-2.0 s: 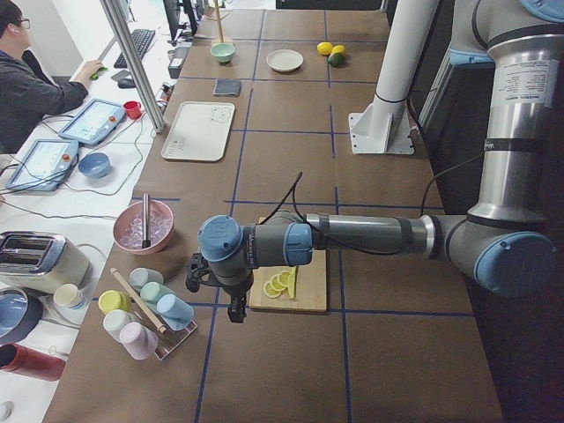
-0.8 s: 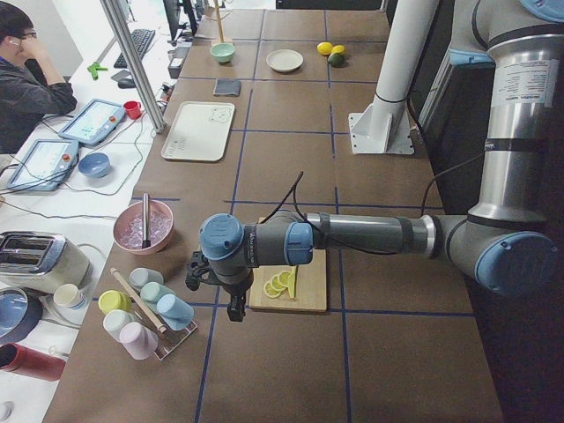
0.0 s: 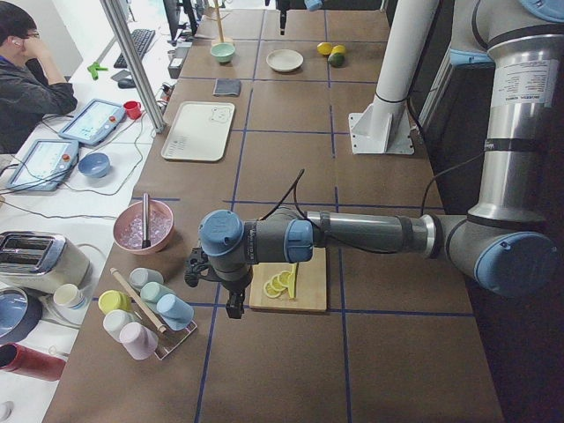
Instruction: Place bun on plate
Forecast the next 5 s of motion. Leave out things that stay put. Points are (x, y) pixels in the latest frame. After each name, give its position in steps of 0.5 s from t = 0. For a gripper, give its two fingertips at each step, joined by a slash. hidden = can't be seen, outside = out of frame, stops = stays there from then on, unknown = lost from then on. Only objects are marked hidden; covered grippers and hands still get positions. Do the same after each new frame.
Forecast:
cream round plate: (285, 60) (285, 60) (285, 60) (285, 60) (285, 60) (286, 60) (283, 65) (275, 79) (266, 92) (269, 103) (272, 115)
robot's right gripper: (283, 36)/(283, 29) (288, 49)/(287, 41) (288, 53)/(288, 45) (288, 55)/(288, 48) (288, 56)/(289, 51) (288, 54)/(288, 53) (285, 43)/(285, 43) (272, 46)/(273, 45) (271, 82)/(271, 82) (281, 108)/(281, 107) (284, 114)/(284, 113)

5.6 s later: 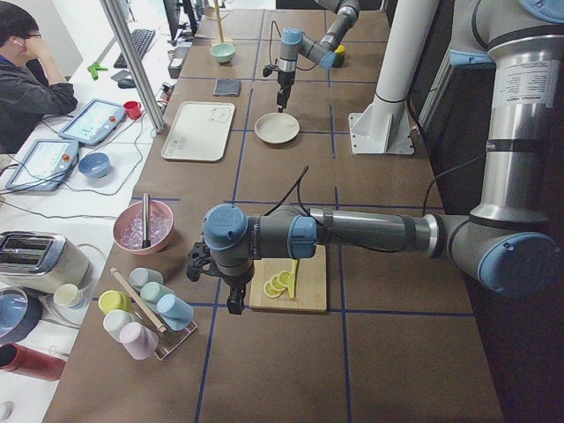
white bun: hidden hidden hidden (287, 225) (287, 225) (287, 225) (287, 225) (287, 225) (287, 225) (286, 220) (285, 212)
robot's left gripper: (241, 307)/(247, 275) (235, 276)/(243, 247) (254, 239)/(257, 214) (273, 232)/(273, 209) (286, 227)/(285, 205) (287, 230)/(286, 210) (287, 236)/(286, 215) (288, 235)/(286, 216) (287, 233)/(286, 220) (287, 229)/(287, 223) (286, 216)/(285, 211)
robot's right gripper: (281, 113)/(284, 109) (274, 98)/(279, 92) (263, 71)/(266, 62) (260, 42)/(260, 34) (263, 22)/(261, 14) (270, 16)/(267, 8) stops

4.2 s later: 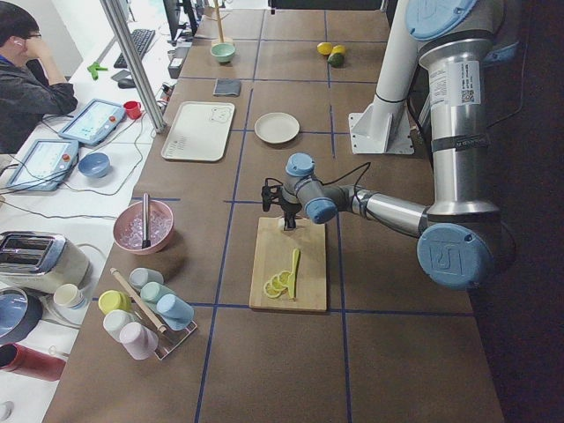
white bun: (287, 225) (286, 217) (284, 202) (282, 173) (281, 144) (279, 122) (279, 125) (280, 127) (280, 129) (280, 129) hidden
robot's left gripper: (287, 231)/(286, 221) (288, 227)/(287, 221) (280, 206)/(280, 201) (264, 162)/(264, 157) (274, 133)/(273, 129) (280, 126)/(279, 122) (280, 129)/(279, 125) (281, 132)/(279, 124) (278, 131)/(276, 118) (263, 136)/(264, 123) (243, 172)/(250, 155)
robot's right gripper: (273, 15)/(270, 8) (273, 15)/(270, 8) (274, 15)/(271, 7) (276, 14)/(274, 6) (280, 12)/(278, 5) (282, 10)/(280, 3) (282, 9)/(280, 2) stops

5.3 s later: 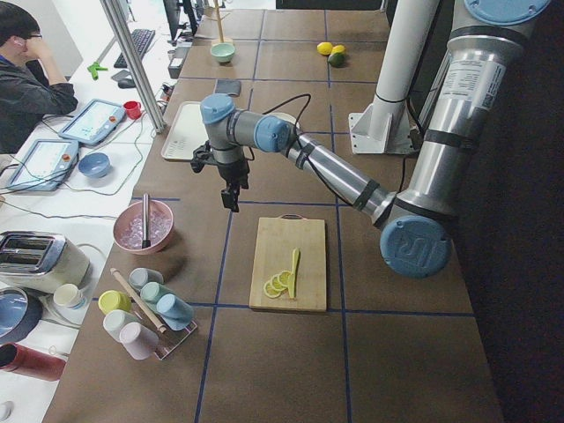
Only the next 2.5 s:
robot's left gripper: (236, 211)/(245, 190) (236, 288)/(247, 259) (247, 322)/(254, 289) (246, 332)/(251, 298) (250, 332)/(253, 298) (255, 332)/(258, 297)

